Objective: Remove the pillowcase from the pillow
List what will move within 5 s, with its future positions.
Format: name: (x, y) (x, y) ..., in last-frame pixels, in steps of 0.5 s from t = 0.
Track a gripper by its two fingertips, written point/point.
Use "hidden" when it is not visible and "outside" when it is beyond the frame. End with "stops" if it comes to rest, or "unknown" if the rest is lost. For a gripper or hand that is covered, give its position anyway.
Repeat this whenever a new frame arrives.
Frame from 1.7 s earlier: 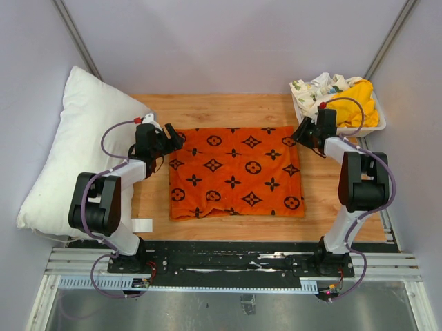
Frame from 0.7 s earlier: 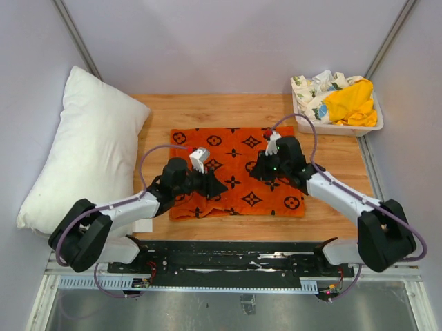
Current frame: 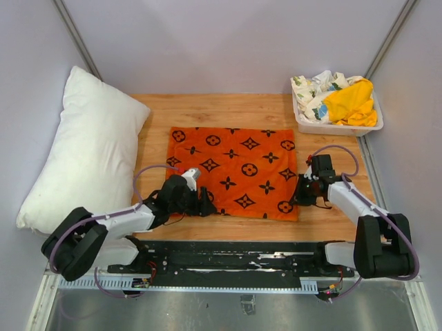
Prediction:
robot's left gripper: (205, 207)/(216, 209) (185, 204)/(202, 201) (185, 203)/(203, 200) (183, 202)/(202, 199) (180, 201)/(198, 197) (179, 203)/(197, 199) (178, 203)/(196, 198) (177, 202)/(196, 197) (181, 187)/(200, 183) (179, 200)/(198, 194) (176, 178)/(197, 174)
robot's right gripper: (290, 202)/(291, 202) (295, 194)/(301, 196) (290, 198)/(294, 199) (287, 197)/(297, 200) (290, 199)/(294, 200) (295, 193)/(296, 193) (296, 191)/(300, 192) (294, 191)/(306, 194) (278, 169)/(280, 170) (289, 171)/(291, 172) (291, 152)/(304, 157)

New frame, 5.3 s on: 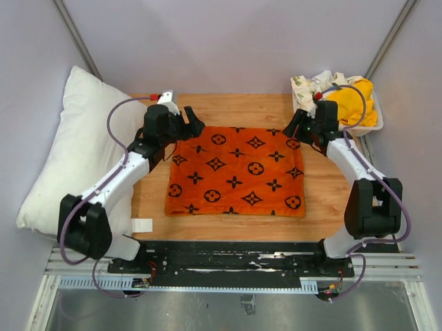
orange patterned pillowcase: (237, 172) (237, 172) (235, 172) (235, 172) (235, 172) (235, 172) (230, 170) (220, 166) stops
robot's left gripper: (187, 126)/(204, 124) (182, 146)/(196, 140) (167, 143)/(183, 134) (165, 128)/(178, 124) (173, 131)/(182, 128) (177, 130)/(183, 128) (175, 130)/(175, 130) (162, 121)/(162, 121) stops
robot's right gripper: (283, 132)/(294, 136) (268, 149)/(278, 152) (276, 154)/(288, 160) (277, 150)/(290, 155) (277, 150)/(289, 156) (276, 150)/(289, 156) (277, 149)/(290, 154) (270, 120)/(283, 122) (271, 125)/(280, 125) (272, 126)/(281, 126) (273, 126)/(273, 126)

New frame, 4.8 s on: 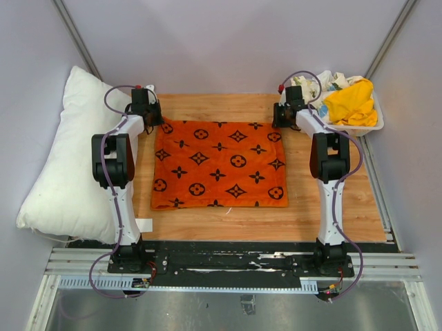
orange patterned pillowcase: (220, 165) (222, 158) (230, 134) (232, 138) (233, 144) (233, 155) (235, 158) stops
robot's left gripper: (162, 121)/(163, 121) (164, 119)/(165, 119) (166, 100)/(167, 100) (168, 106)/(168, 106) (169, 122)/(169, 122) (171, 153)/(171, 153) (170, 160)/(170, 159) (169, 167)/(174, 165) (166, 133)/(180, 131) (195, 155)/(195, 154) (182, 164)/(182, 164)
robot's right gripper: (273, 127)/(277, 127) (275, 120)/(276, 120) (284, 88)/(285, 88) (287, 99)/(288, 99) (292, 111)/(293, 111) (293, 146)/(293, 146) (303, 152)/(303, 153) (299, 168)/(301, 169) (304, 136)/(315, 142) (264, 153)/(264, 153) (275, 167)/(275, 168)

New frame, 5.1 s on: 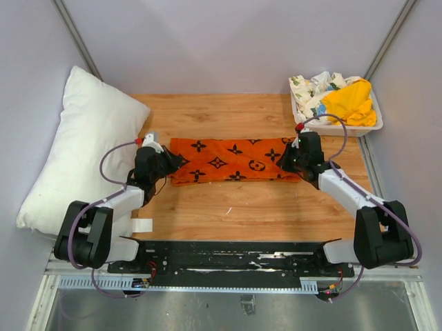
orange patterned pillowcase: (235, 161) (235, 161) (239, 160) (240, 160) (240, 160) (239, 160) (238, 160) (237, 159) (220, 159) (218, 159) (218, 163)
robot's left gripper: (182, 158)/(182, 158) (202, 141)/(202, 141) (177, 147)/(177, 147) (197, 123)/(212, 122) (204, 143)/(218, 138) (179, 136)/(196, 131) (204, 138)/(225, 139) (193, 145)/(214, 144) (167, 148)/(188, 144) (193, 156)/(209, 154) (187, 188)/(199, 186)
robot's right gripper: (277, 163)/(277, 163) (250, 143)/(251, 143) (287, 156)/(287, 156) (253, 129)/(268, 131) (240, 144)/(255, 145) (267, 140)/(283, 145) (236, 144)/(256, 137) (249, 152)/(270, 146) (283, 145)/(306, 147) (246, 149)/(259, 148) (260, 157)/(275, 160)

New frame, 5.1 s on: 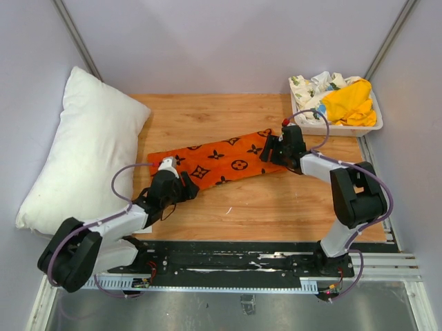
orange patterned pillowcase: (218, 163) (218, 163) (218, 163) (218, 163) (218, 163) (218, 163) (230, 163) (242, 162) (242, 162) (242, 163) (239, 160)
robot's left gripper: (186, 190)/(198, 187) (195, 160)/(208, 159) (202, 182)/(212, 181) (200, 184)/(210, 184) (189, 151)/(207, 151) (166, 174)/(181, 166) (161, 163)/(176, 154) (174, 175)/(187, 166) (182, 183)/(190, 174) (188, 182)/(193, 173) (184, 163)/(184, 163)
robot's right gripper: (261, 157)/(275, 160) (233, 133)/(241, 133) (220, 153)/(226, 153) (246, 128)/(253, 130) (243, 123)/(252, 124) (246, 153)/(254, 158) (273, 151)/(282, 159) (275, 151)/(285, 160) stops

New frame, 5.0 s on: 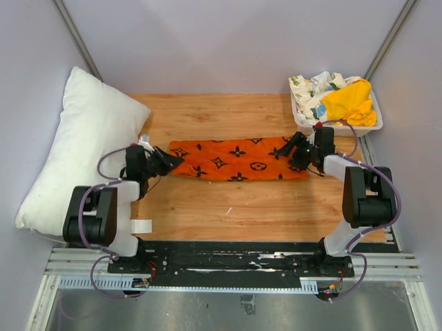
orange patterned pillowcase: (239, 159) (207, 157) (207, 155) (227, 150) (232, 151) (239, 153) (240, 155) (241, 156) stops
robot's left gripper: (182, 160)/(182, 160) (148, 153)/(148, 153) (163, 137)/(164, 137) (221, 137)/(222, 137) (233, 146)/(234, 147) (240, 149)/(240, 149) (253, 156)/(253, 157) (254, 164)/(254, 164) (251, 158)/(264, 175) (238, 119)/(254, 128) (230, 152)/(233, 153)
robot's right gripper: (277, 152)/(288, 161) (278, 146)/(294, 154) (272, 150)/(290, 157) (272, 152)/(290, 159) (271, 156)/(288, 162) (261, 166)/(267, 168) (260, 165)/(265, 167) (273, 161)/(287, 169) (277, 165)/(288, 173) (278, 159)/(291, 165) (255, 143)/(265, 145)

